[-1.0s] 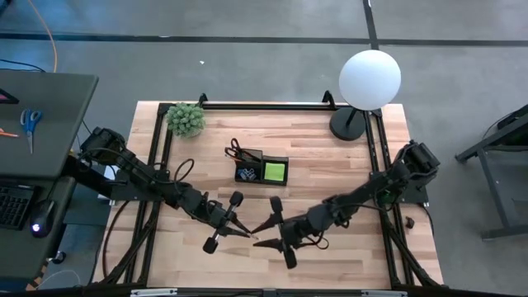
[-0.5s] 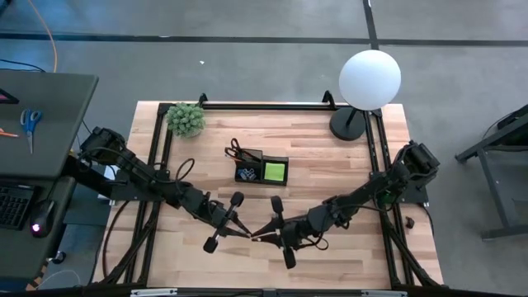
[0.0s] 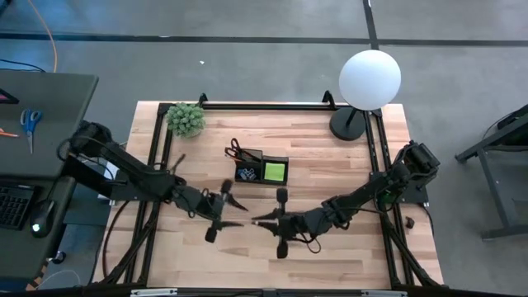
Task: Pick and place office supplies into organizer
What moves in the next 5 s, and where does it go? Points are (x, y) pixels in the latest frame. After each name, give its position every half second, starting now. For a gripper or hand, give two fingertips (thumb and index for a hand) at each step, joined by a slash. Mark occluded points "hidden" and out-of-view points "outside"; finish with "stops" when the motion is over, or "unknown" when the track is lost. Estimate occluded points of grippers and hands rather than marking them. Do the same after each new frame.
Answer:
wooden pencil: (254, 223) (246, 172) (243, 160) (240, 154) stops
robot's left gripper: (252, 220)/(248, 232) (236, 197)/(235, 205) (233, 202)/(233, 202) (234, 204)/(234, 205) (233, 205)/(233, 206) (233, 206)/(233, 206) (232, 206)/(232, 207) (220, 186)/(220, 186) (213, 181)/(212, 182) (205, 180)/(205, 181) (206, 182)/(205, 183)
robot's right gripper: (251, 227)/(251, 226) (250, 185)/(250, 185) (248, 145)/(248, 144) (251, 153)/(252, 151) (247, 159)/(251, 151) (271, 160)/(273, 153) (285, 180)/(285, 180) (305, 171)/(305, 171) (319, 170)/(319, 170) (319, 171)/(319, 171) (322, 165)/(322, 165)

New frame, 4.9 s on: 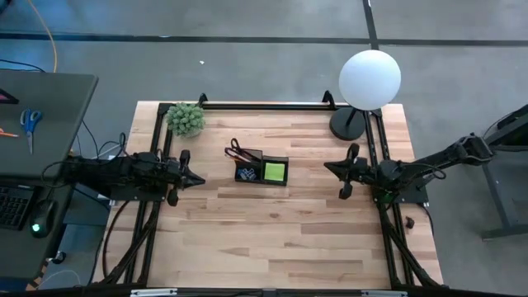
human hand: outside outside outside outside outside outside outside outside (2, 228)/(21, 222) (7, 227)/(24, 218) (14, 225)/(30, 211)
robot's right gripper: (321, 166)/(321, 166) (328, 167)/(328, 167) (333, 165)/(333, 165) stops

